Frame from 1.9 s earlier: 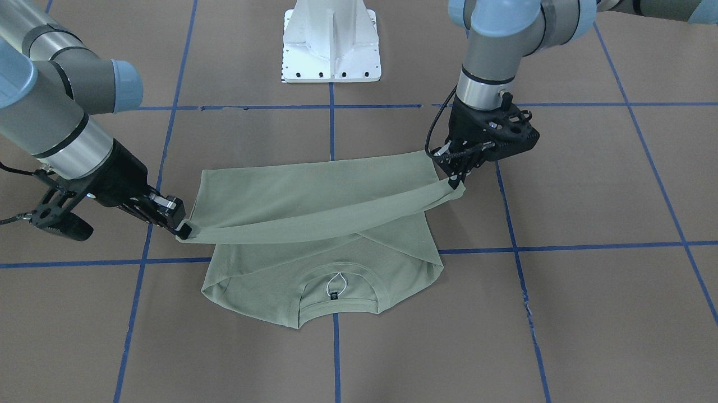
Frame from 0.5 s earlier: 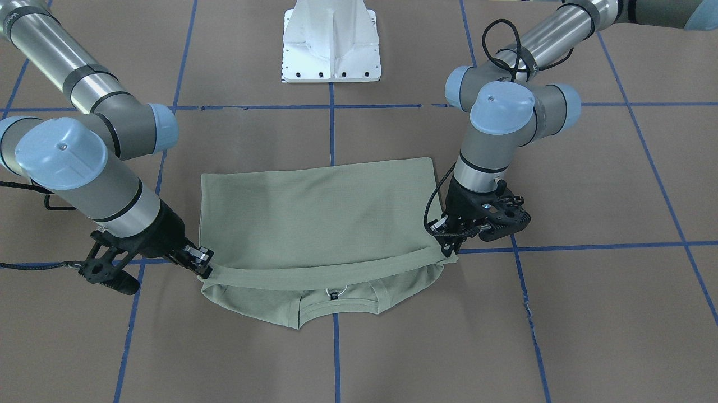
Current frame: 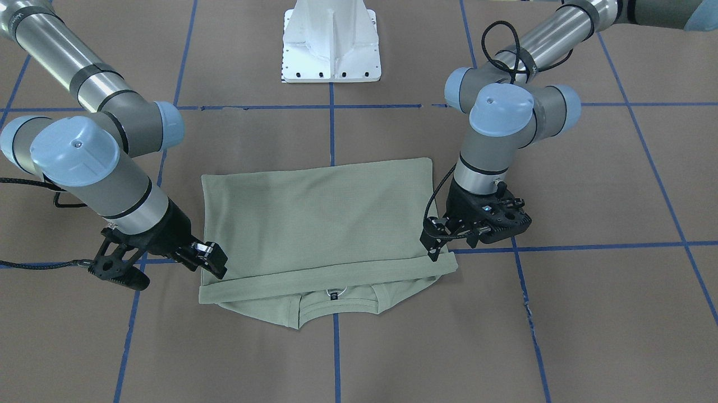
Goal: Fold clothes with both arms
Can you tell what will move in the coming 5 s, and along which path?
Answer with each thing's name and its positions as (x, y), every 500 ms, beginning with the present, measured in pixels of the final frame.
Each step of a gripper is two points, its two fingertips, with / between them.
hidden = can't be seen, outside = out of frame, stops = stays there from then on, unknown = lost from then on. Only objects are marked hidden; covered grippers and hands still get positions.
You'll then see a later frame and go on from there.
sage green T-shirt: (323, 237) (323, 237) (323, 237) (323, 237) (323, 237) (322, 237) (314, 229) (285, 201) (267, 179) (249, 158) (243, 151)
robot's left gripper: (467, 248)/(434, 259) (467, 243)/(429, 254) (463, 239)/(425, 249) (460, 237)/(422, 246) (460, 237)/(422, 246) (460, 237)/(422, 246) (458, 236)/(420, 246) (457, 233)/(418, 241) (453, 221)/(413, 228) (427, 195)/(387, 199) (388, 148)/(354, 154)
robot's right gripper: (222, 274)/(198, 267) (222, 224)/(186, 218) (223, 185)/(189, 180) (232, 179)/(199, 175) (236, 179)/(203, 175) (225, 177)/(221, 177) (211, 158)/(210, 158) (200, 103)/(199, 103) (187, 51)/(186, 51) (197, 46)/(177, 48) (195, 72)/(161, 75)

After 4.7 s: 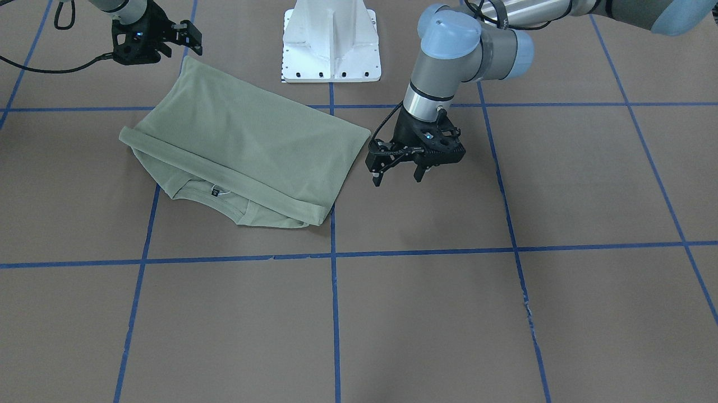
sage green T-shirt: (243, 151) (243, 151) (243, 151) (243, 151) (243, 151) (245, 152) (264, 164) (300, 192) (340, 225) (342, 238) (345, 251)
robot's left gripper: (415, 181)/(377, 185) (378, 136)/(346, 142) (366, 122)/(338, 131) (368, 127)/(342, 136) (363, 130)/(345, 136) (355, 135)/(353, 136) (372, 165)/(370, 166) (406, 220)/(404, 221) (436, 286)/(433, 287) (418, 331)/(416, 332) (417, 347)/(404, 351)
robot's right gripper: (200, 53)/(173, 55) (190, 78)/(156, 81) (185, 86)/(152, 89) (186, 86)/(153, 90) (186, 87)/(152, 91) (184, 88)/(150, 92) (178, 91)/(145, 95) (177, 97)/(144, 100) stops

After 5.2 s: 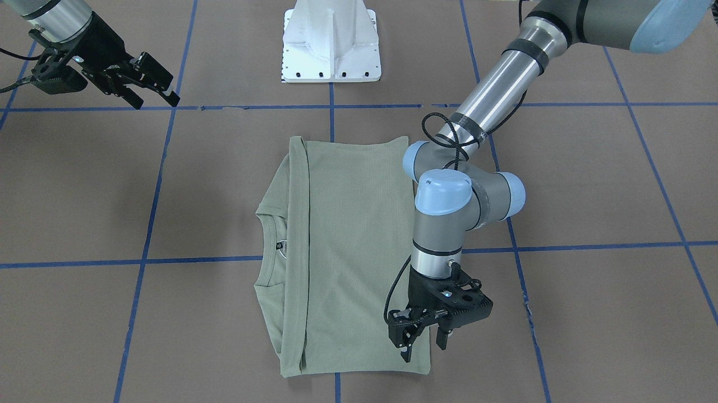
robot's left gripper: (435, 348)/(406, 358) (467, 320)/(425, 328) (486, 266)/(444, 270) (500, 205)/(457, 204) (506, 189)/(464, 188) (503, 188)/(462, 187) (499, 188)/(458, 186) (497, 187)/(456, 185) (489, 185)/(448, 183) (477, 180)/(436, 178) (474, 180)/(433, 177)
robot's right gripper: (177, 104)/(144, 107) (190, 128)/(156, 130) (234, 153)/(195, 153) (293, 157)/(253, 159) (317, 150)/(279, 154) (316, 151)/(279, 156) (309, 152)/(273, 158) (304, 154)/(268, 159) (283, 157)/(246, 163) (261, 159)/(222, 165) (286, 180)/(246, 187)

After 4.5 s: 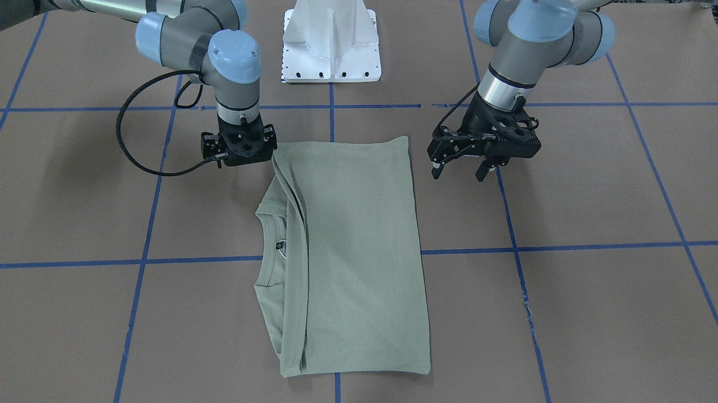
robot's left gripper: (476, 180)/(436, 178) (474, 180)/(433, 177) (474, 180)/(433, 177) (473, 180)/(433, 177) (470, 179)/(429, 175) (469, 178)/(428, 174) (468, 177)/(427, 173) (463, 176)/(423, 172) (422, 149)/(388, 150) (406, 141)/(375, 147) (411, 146)/(380, 153)
robot's right gripper: (261, 160)/(222, 166) (288, 181)/(248, 188) (306, 201)/(269, 210) (301, 207)/(263, 215) (275, 214)/(236, 221) (241, 218)/(200, 225) (268, 225)/(224, 234) (293, 240)/(249, 250) (291, 208)/(246, 220) (291, 199)/(246, 210) (291, 200)/(246, 210)

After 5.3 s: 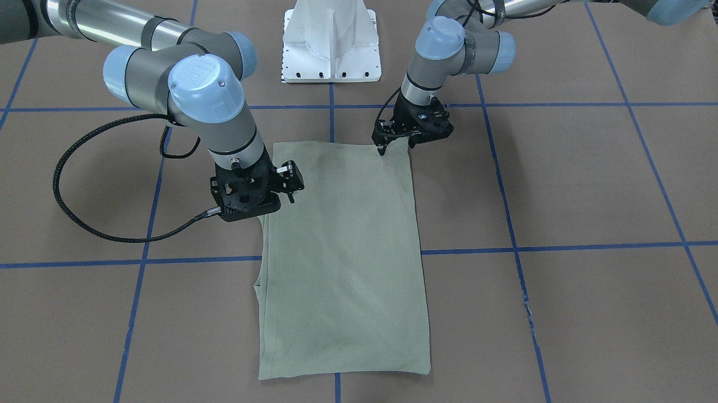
robot's left gripper: (409, 147)/(380, 153) (407, 150)/(382, 155) (402, 153)/(386, 157) (392, 154)/(390, 154) (384, 146)/(382, 146) stops
robot's right gripper: (291, 200)/(246, 210) (290, 200)/(246, 210) (289, 201)/(244, 211) (287, 200)/(242, 210) (296, 160)/(255, 161) (303, 145)/(271, 131) (304, 152)/(280, 131) (305, 154)/(283, 133) stops

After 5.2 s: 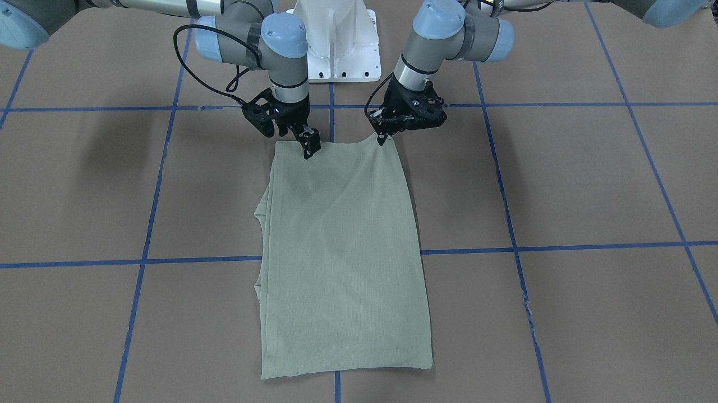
sage green T-shirt: (342, 259) (342, 258) (342, 257) (343, 243) (344, 218) (346, 193) (347, 184) (348, 190) (351, 205) (353, 218) (354, 221)
robot's left gripper: (382, 143)/(380, 144) (382, 143)/(380, 144) (381, 142)/(379, 143) (381, 142)/(379, 143) (379, 137)/(378, 138) (371, 93)/(369, 93) (377, 59)/(375, 59) (383, 83)/(381, 83) (393, 137)/(391, 137) (402, 187)/(399, 187) (443, 242)/(422, 250)
robot's right gripper: (308, 157)/(285, 136) (308, 157)/(286, 137) (304, 155)/(291, 143) (300, 149)/(298, 148) (303, 144)/(302, 143) (300, 111)/(299, 111) (297, 83)/(296, 82) (300, 105)/(299, 105) (312, 157)/(310, 157) (316, 213)/(315, 212) (318, 264)/(310, 258)

